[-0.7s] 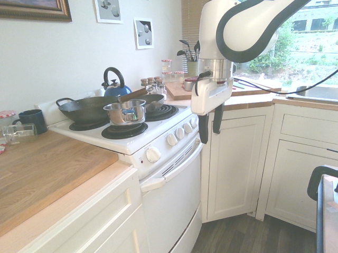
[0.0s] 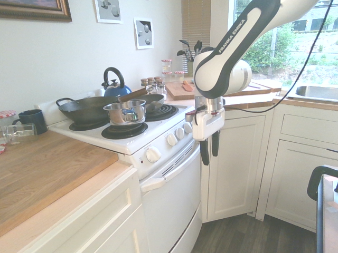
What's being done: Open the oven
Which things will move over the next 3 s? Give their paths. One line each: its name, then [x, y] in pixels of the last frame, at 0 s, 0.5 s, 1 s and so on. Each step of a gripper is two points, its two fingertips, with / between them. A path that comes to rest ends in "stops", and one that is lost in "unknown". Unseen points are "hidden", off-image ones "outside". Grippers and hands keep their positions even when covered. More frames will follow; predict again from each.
white oven door: [173, 197] [173, 197] [173, 197] [173, 197] [175, 197] [182, 198] [199, 198]
robot gripper: [206, 165]/[215, 155] [190, 160]/[193, 150] [197, 164]/[194, 152] [195, 163]/[191, 152] [201, 165]/[196, 154] [221, 171]/[214, 160] [266, 180]/[258, 169]

